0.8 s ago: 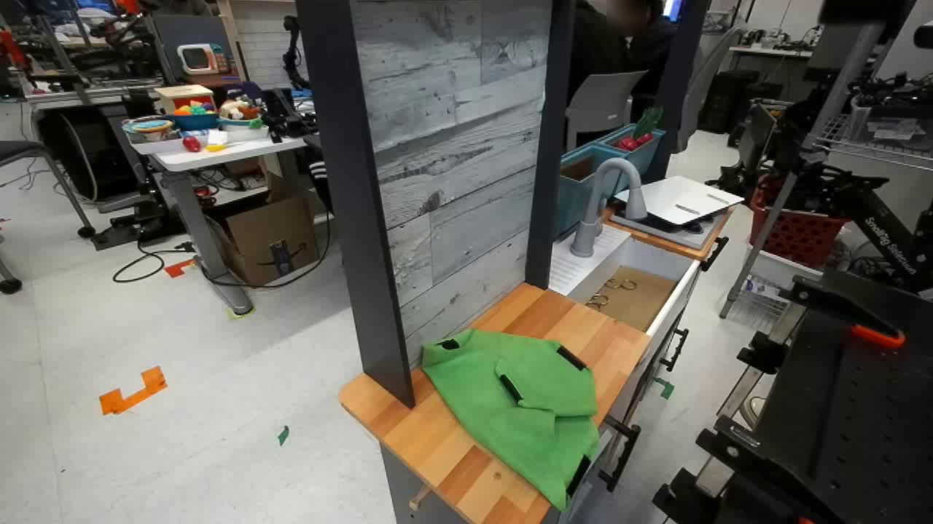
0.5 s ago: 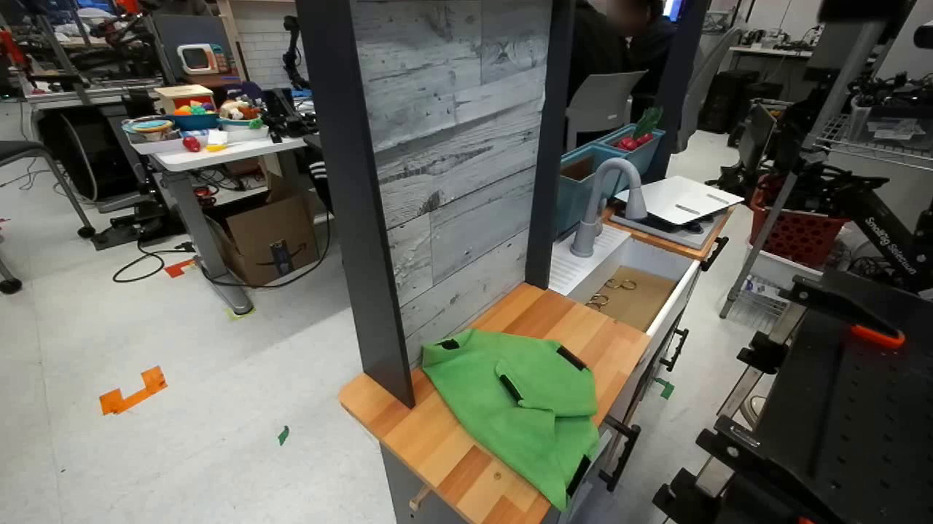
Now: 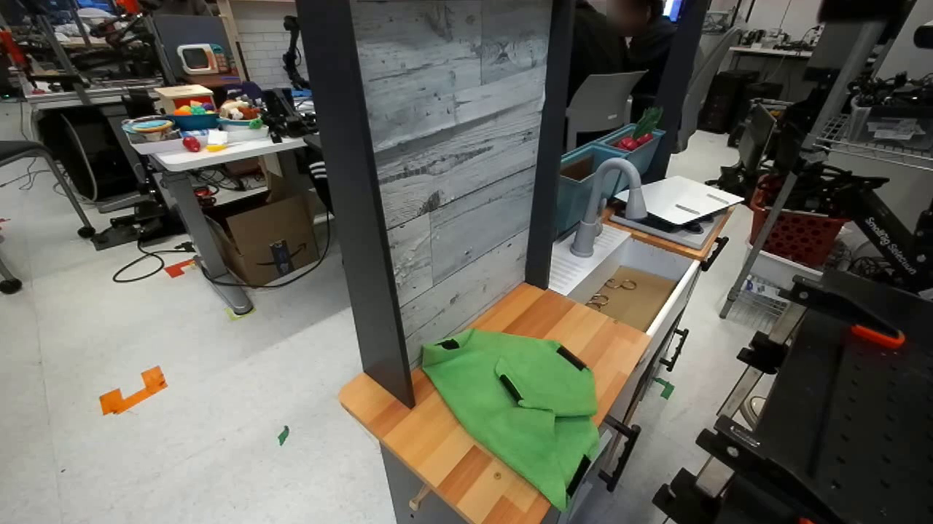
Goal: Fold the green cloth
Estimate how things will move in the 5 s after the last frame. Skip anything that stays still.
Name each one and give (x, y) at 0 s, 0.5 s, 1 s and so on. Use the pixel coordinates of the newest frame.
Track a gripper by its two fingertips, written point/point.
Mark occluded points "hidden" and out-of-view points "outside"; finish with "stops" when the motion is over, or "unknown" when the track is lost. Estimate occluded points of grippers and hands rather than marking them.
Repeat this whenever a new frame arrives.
gripper: outside/(857, 9) outside/(852, 9) (801, 56)/(723, 104) (771, 209)/(699, 246) (748, 240)/(681, 275) (738, 241)/(672, 275) (656, 275)/(596, 292) (624, 309)/(573, 325) (609, 328)/(563, 349) (603, 334)/(559, 358) (594, 344)/(565, 361)

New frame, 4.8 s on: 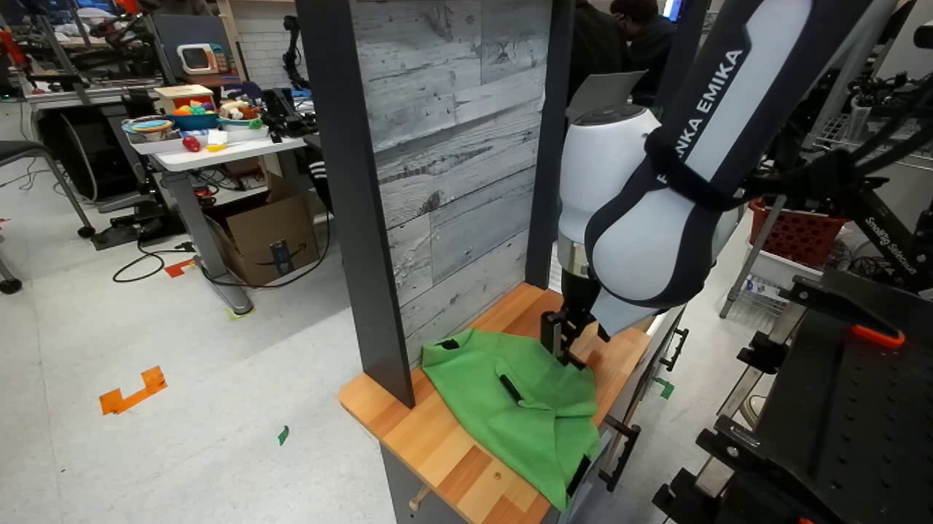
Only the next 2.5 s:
green cloth: (520, 403) (529, 392) (538, 380) (545, 372) (544, 378) (545, 388)
gripper: (602, 338)/(564, 360) (575, 348)/(561, 357) (573, 346)/(569, 348) (573, 307)/(569, 309) (514, 321)/(510, 324) (499, 352)/(484, 365)

